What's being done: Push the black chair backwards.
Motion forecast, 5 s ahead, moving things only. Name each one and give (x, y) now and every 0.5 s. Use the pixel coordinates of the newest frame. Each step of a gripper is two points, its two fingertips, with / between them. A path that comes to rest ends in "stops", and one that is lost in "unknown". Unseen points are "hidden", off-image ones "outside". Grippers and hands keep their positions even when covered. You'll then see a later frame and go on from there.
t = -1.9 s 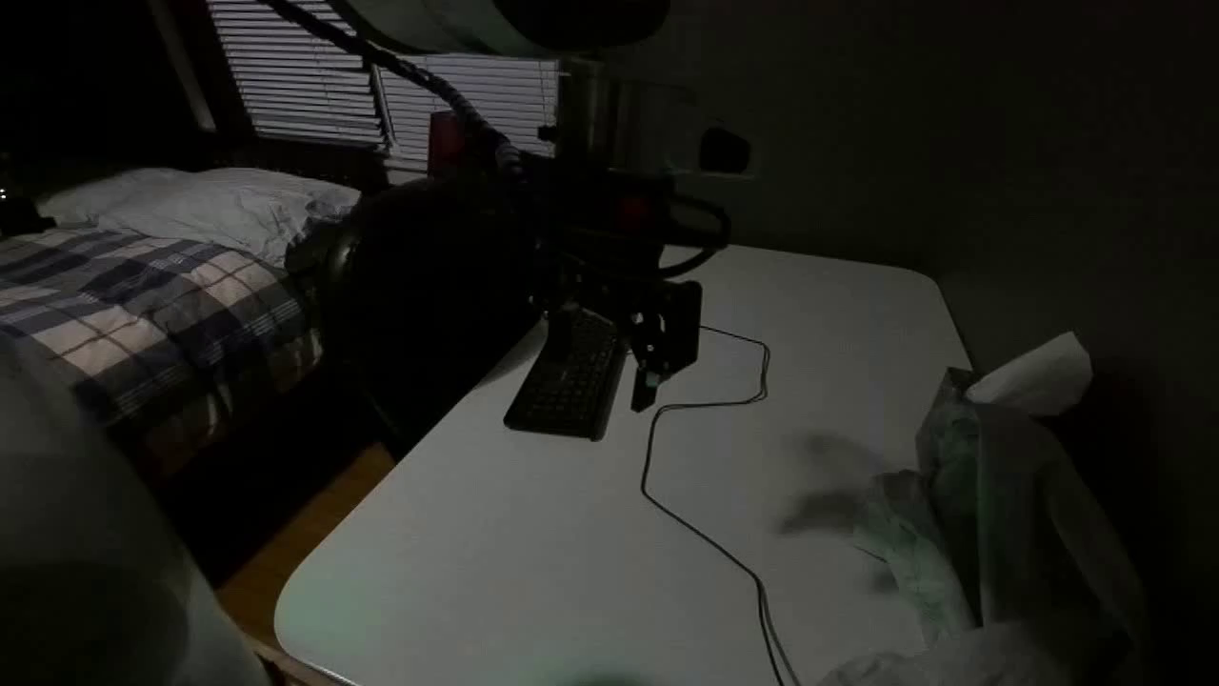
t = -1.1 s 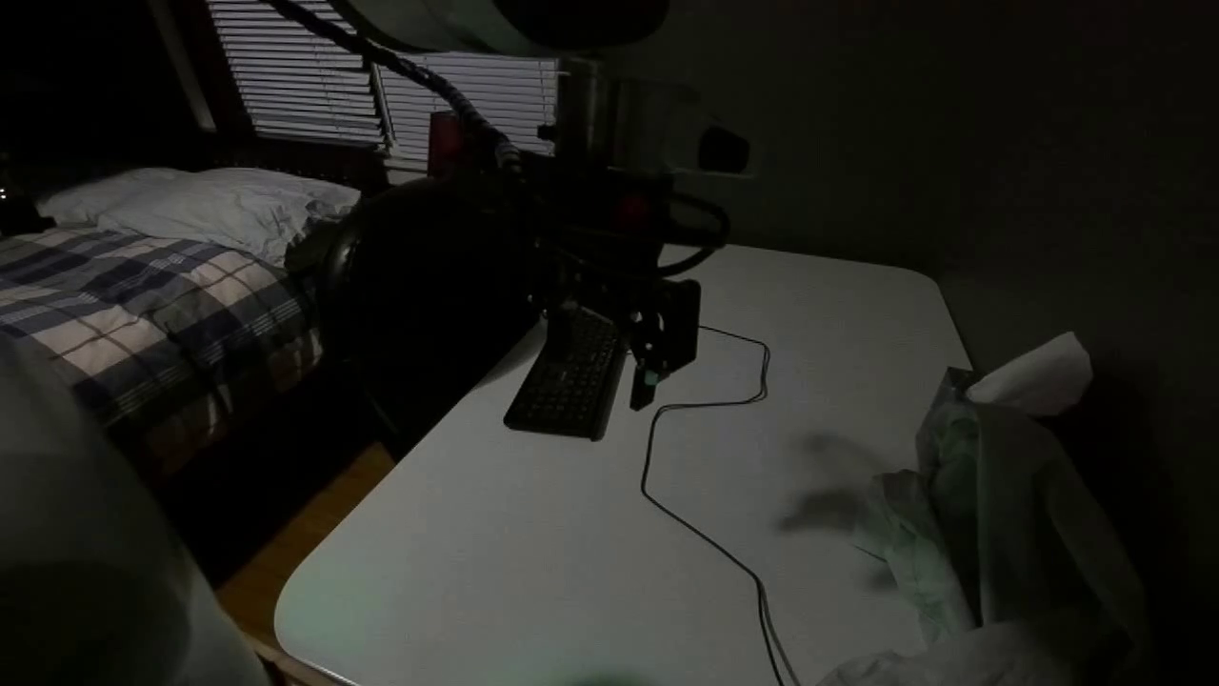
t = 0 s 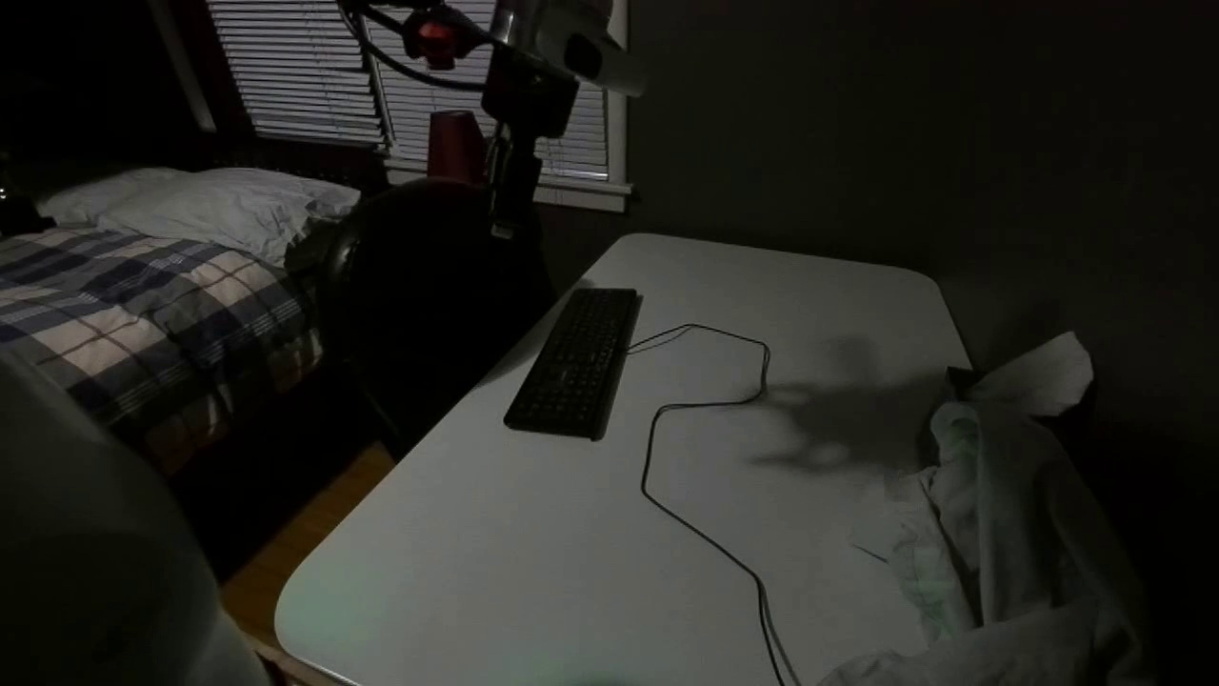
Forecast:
black office chair: (430, 313) (430, 313) (430, 313) (430, 313) (430, 313) (430, 313) (430, 313) (419, 315) (398, 318) (387, 319) (379, 320)
gripper: (495, 260)/(490, 224) (455, 234)/(474, 204) (456, 232)/(475, 202) (455, 220)/(469, 188) (446, 231)/(461, 200) (433, 242)/(452, 213) (420, 243)/(445, 217) (401, 240)/(428, 215) (367, 220)/(394, 194) (290, 179)/(319, 154) (308, 172)/(336, 147)

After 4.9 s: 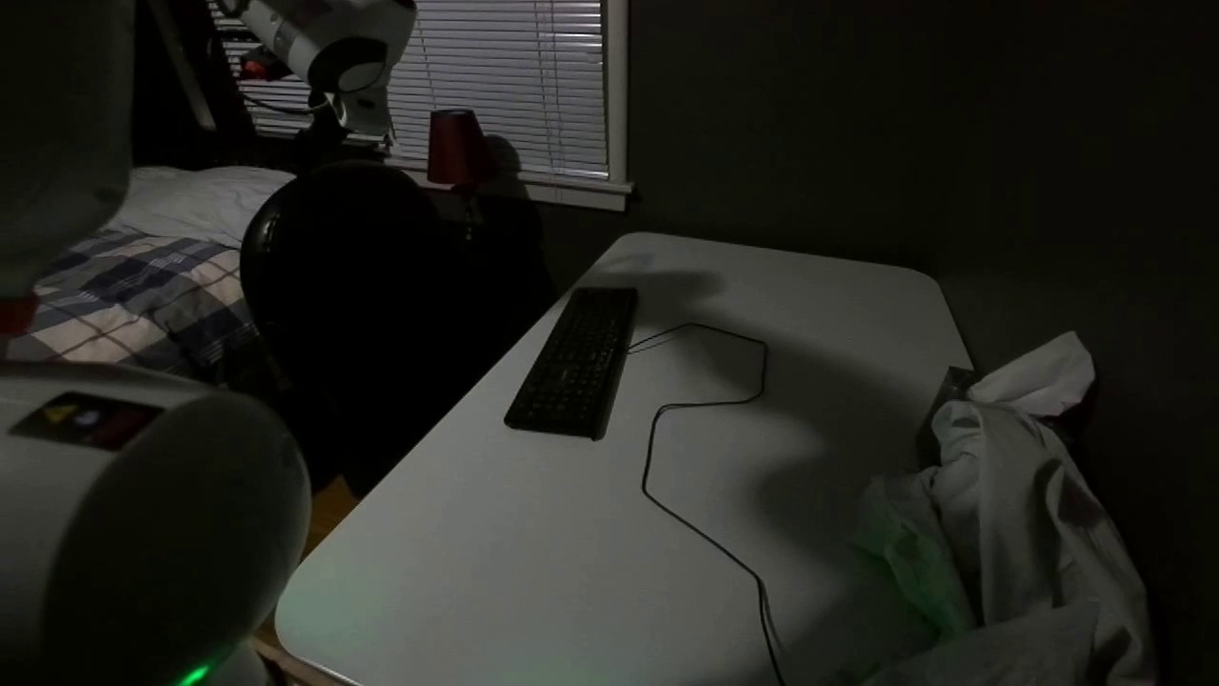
gripper: (299, 175)/(328, 150) (356, 175)/(384, 152) (357, 211)/(385, 191) (342, 210)/(372, 191) (324, 205)/(354, 188) (304, 195)/(334, 180) (361, 197)/(379, 178) (436, 193)/(436, 178) (498, 209)/(479, 202) stops

